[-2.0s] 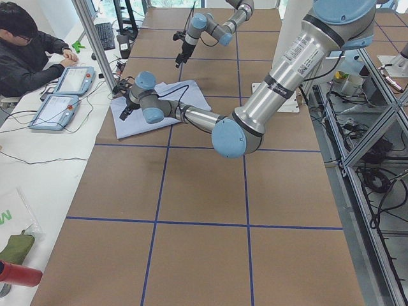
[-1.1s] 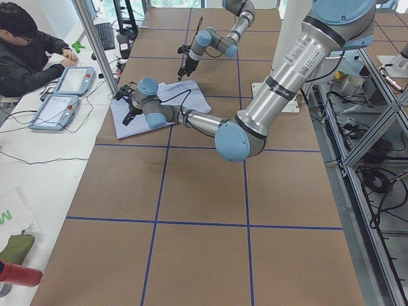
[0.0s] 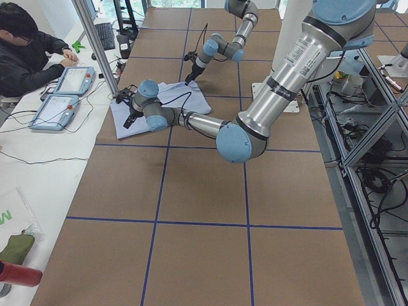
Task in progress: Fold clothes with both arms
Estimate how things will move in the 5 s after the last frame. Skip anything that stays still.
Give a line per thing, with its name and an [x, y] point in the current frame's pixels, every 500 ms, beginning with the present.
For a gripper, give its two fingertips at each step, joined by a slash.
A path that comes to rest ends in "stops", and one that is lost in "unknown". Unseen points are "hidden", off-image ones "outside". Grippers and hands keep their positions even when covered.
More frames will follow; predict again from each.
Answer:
light blue shirt: [159, 109] [159, 109] [159, 109] [159, 109] [160, 109] [160, 108] [168, 105] [180, 100] [189, 96] stops
robot's left gripper: [127, 127]/[137, 115] [127, 127]/[137, 116] [127, 127]/[137, 115] [127, 126]/[137, 115] [127, 126]/[137, 114] [127, 126]/[137, 114] [133, 122]/[142, 110] [158, 111]/[167, 98] [198, 110]/[203, 95] [220, 114]/[221, 99] [231, 112]/[229, 97]
robot's right gripper: [186, 85]/[192, 80] [187, 85]/[191, 82] [188, 86]/[192, 82] [187, 87]/[192, 83] [187, 87]/[191, 84] [189, 87]/[189, 86] [190, 83]/[191, 83] [207, 71]/[207, 70] [213, 68]/[213, 67] stops

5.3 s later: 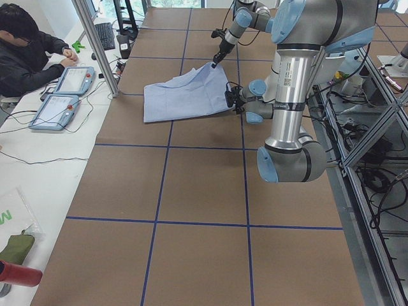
light blue shirt: [189, 96] [189, 96] [193, 95] [198, 93] [204, 91] [200, 94] [195, 98] [191, 100] [189, 101] [187, 102] [186, 102]
robot's left gripper: [234, 110]/[231, 96] [232, 110]/[229, 97] [230, 104]/[229, 98] [232, 89]/[232, 89] [238, 71]/[238, 71] [220, 77]/[220, 77] [189, 88]/[189, 88] [175, 105]/[175, 105] [173, 113]/[173, 108] [165, 113]/[171, 101] [152, 119]/[163, 109]
robot's right gripper: [213, 68]/[213, 68] [213, 68]/[213, 68] [213, 68]/[213, 68] [213, 66]/[213, 65] [222, 55]/[222, 55] [215, 59]/[216, 59] [192, 71]/[193, 71] [176, 82]/[176, 82] [171, 86]/[173, 84] [163, 76]/[170, 69] [170, 47]/[173, 39]

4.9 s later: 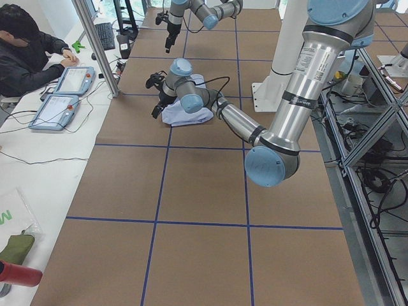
robot's left gripper: [156, 117]/[165, 106] [133, 134]/[149, 125] [127, 169]/[146, 156] [150, 214]/[163, 194] [177, 230]/[186, 208] [184, 237]/[191, 214] [174, 222]/[181, 199] [177, 223]/[184, 200] [181, 226]/[188, 203] stops
robot's right gripper: [167, 55]/[172, 48] [179, 20]/[179, 13] [200, 1]/outside [214, 1]/outside [212, 2]/outside [213, 2]/outside [213, 2]/outside [216, 3]/outside stops

